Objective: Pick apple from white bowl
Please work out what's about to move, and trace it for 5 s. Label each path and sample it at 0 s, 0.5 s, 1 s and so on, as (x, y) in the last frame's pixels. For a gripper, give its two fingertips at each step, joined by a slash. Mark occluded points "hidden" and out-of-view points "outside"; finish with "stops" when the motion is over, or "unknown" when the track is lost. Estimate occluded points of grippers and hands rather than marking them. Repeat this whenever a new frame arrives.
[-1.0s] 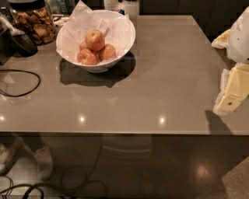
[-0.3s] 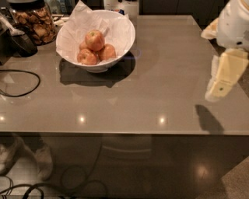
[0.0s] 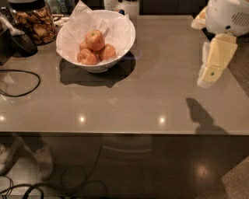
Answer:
robot gripper: (202, 84)/(193, 26) (189, 72)/(181, 14) (175, 64)/(170, 7) (163, 59)/(162, 5) (152, 54)/(153, 2) (140, 49)/(143, 1) (125, 41)/(130, 0) (122, 40)/(127, 0) (111, 42)/(116, 2) (108, 42)/(113, 6) (104, 42)/(110, 10)

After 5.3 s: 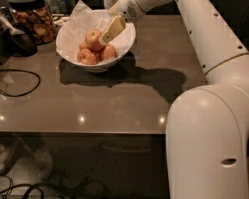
red-yellow apple: (95, 40) (95, 40) (95, 40) (95, 40) (95, 40) (95, 40) (95, 40) (95, 40) (95, 40) (95, 40) (94, 34)
robot gripper: (102, 42)/(108, 12) (101, 43)/(106, 16) (100, 45)/(104, 19) (99, 46)/(102, 22) (97, 47)/(100, 24) (95, 48)/(98, 25) (94, 49)/(96, 27) (93, 51)/(95, 30) (92, 51)/(94, 32) (92, 49)/(94, 33) (91, 44)/(93, 28)

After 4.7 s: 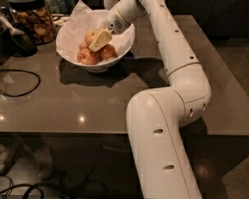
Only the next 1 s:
red-yellow apple: (95, 40) (94, 31) (93, 22)
robot gripper: (91, 49)/(94, 34) (91, 41)/(93, 25) (90, 33)/(93, 17)

